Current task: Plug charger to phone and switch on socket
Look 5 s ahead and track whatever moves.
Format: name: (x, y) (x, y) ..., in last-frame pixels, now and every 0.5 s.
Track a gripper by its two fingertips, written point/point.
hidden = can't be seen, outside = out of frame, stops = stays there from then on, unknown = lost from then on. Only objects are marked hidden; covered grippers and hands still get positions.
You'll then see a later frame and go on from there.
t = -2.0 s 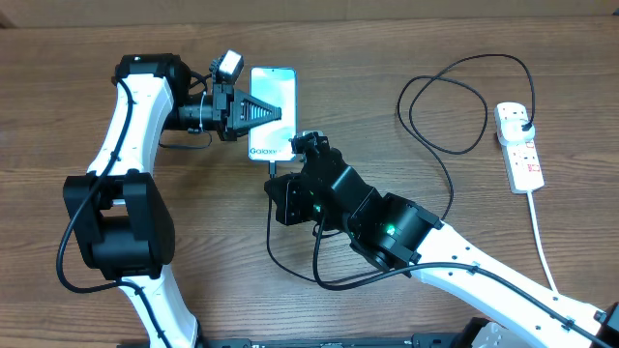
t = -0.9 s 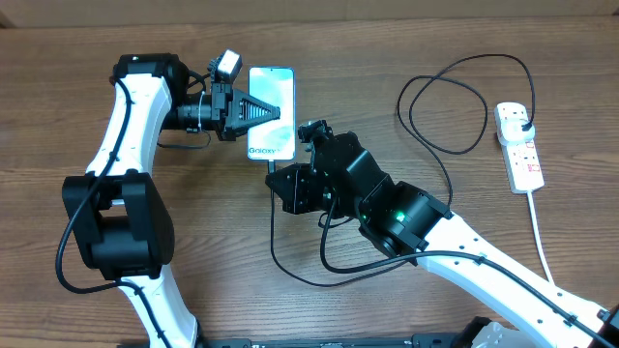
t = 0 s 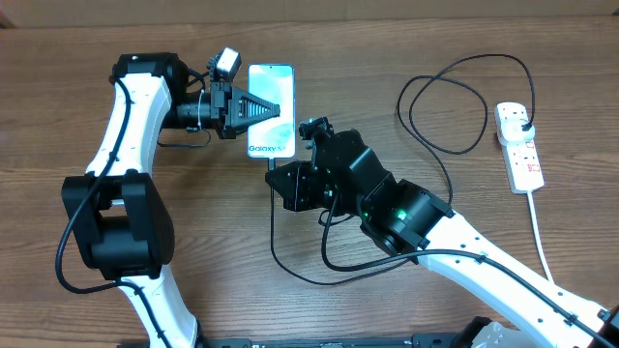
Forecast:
Galaxy smartphone: (272, 111) (272, 111) (272, 111) (273, 113) (279, 123) (279, 125) (280, 126) (284, 130) (302, 138) (303, 139) (309, 143)
robot's left gripper: (279, 111)/(279, 111) (279, 111)/(279, 111) (279, 111)/(279, 111) (281, 114)/(281, 114) (286, 125)/(286, 124) (286, 125)/(286, 125) (287, 127)/(287, 127) (288, 129)/(288, 129) (308, 140)/(308, 140) (309, 140)/(309, 140) (316, 145)/(316, 145)
robot's right gripper: (272, 173)/(272, 173) (273, 173)/(273, 173) (273, 173)/(273, 173) (264, 164)/(289, 163) (289, 167)/(331, 171) (338, 171)/(376, 179) (337, 171)/(373, 176) (336, 170)/(372, 174) (332, 173)/(366, 175) stops

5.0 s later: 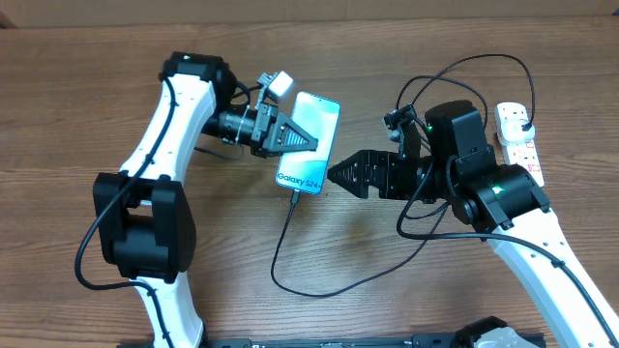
Galaxy smartphone: (309, 143) (317, 148) (322, 151) (324, 147) (324, 147) (323, 144) (322, 140) (320, 135) (319, 128) (323, 133) (327, 144)
robot's left gripper: (316, 145)/(316, 145) (324, 150)/(324, 149) (329, 153)/(329, 153) (330, 149)/(330, 149) (331, 148)/(331, 148) (339, 151)/(339, 150) (338, 145)/(338, 145) (327, 134)/(327, 134) (326, 127)/(326, 126) (319, 130)/(323, 120) (256, 133)/(276, 122)
robot's right gripper: (332, 174)/(365, 176) (332, 177)/(366, 178) (333, 177)/(366, 178) (336, 172)/(365, 173) (341, 173)/(369, 175) (340, 183)/(365, 184) (334, 168)/(345, 169) (326, 159)/(331, 160) (325, 159)/(325, 159) (326, 158)/(326, 158) (334, 172)/(334, 172)

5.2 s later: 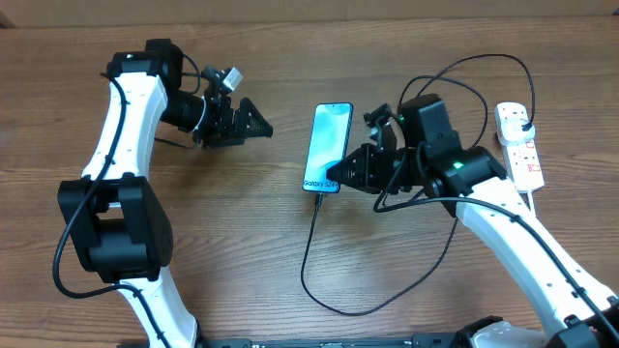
Galaxy smartphone: (328, 148) (325, 166) (323, 182) (324, 186) (314, 192) (312, 193) (315, 192) (319, 194) stops
robot's left gripper: (243, 141)/(270, 132) (222, 148)/(256, 144) stops
robot's right gripper: (331, 175)/(331, 175) (323, 189)/(323, 189) (328, 206)/(328, 206) (329, 209)/(329, 209) (321, 216)/(321, 216) (319, 218)/(319, 218) (322, 215)/(322, 215) stops

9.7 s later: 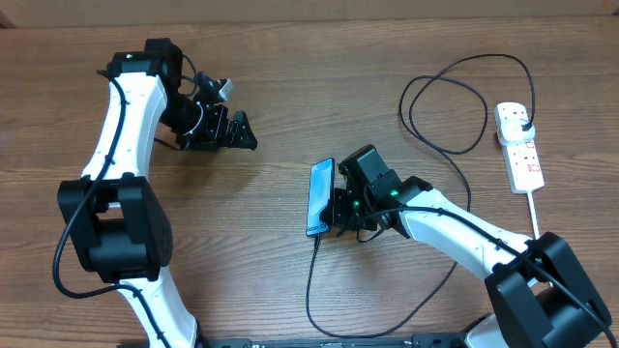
Galaxy smartphone: (321, 196) (321, 196) (321, 196) (321, 196) (315, 188) (301, 172) (296, 146) (294, 125) (294, 124) (293, 143) (279, 171)
black charger cable: (425, 189) (425, 189) (425, 189) (425, 189) (425, 188) (425, 184) (424, 177) (421, 171) (419, 170) (416, 175) (411, 181)
robot's left gripper: (220, 148)/(255, 145) (220, 148)/(255, 145) (220, 148)/(255, 145) (220, 148)/(255, 145) (220, 148)/(255, 145) (242, 139)/(270, 128) (272, 115)/(277, 104) (292, 108)/(292, 102) (291, 111)/(291, 109) (290, 135)/(290, 135) (281, 169)/(281, 169)
robot's right gripper: (326, 218)/(326, 218) (326, 217)/(326, 217) (326, 217)/(326, 217) (326, 217)/(330, 217) (324, 204)/(324, 204) (313, 194)/(313, 194) (311, 170)/(311, 170) (308, 150)/(308, 150) (308, 146)/(308, 146) (308, 148)/(321, 158) (333, 183)/(364, 200)

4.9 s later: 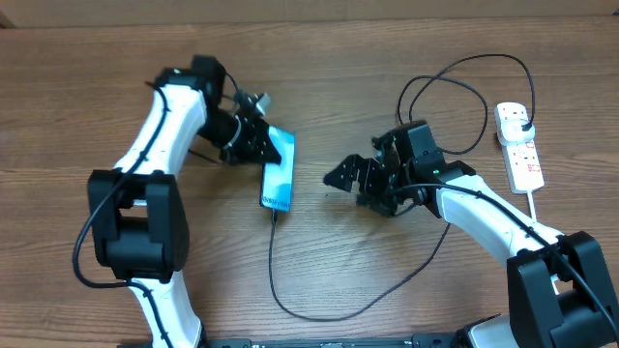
Galaxy smartphone: (278, 168) (286, 184) (294, 194) (301, 192) stops
robot's left gripper: (278, 160)/(279, 160) (284, 185)/(284, 185) (294, 185)/(295, 185) (295, 183)/(301, 182) (296, 183)/(304, 182) stops
robot's right gripper: (327, 180)/(356, 197) (340, 180)/(373, 197) stops

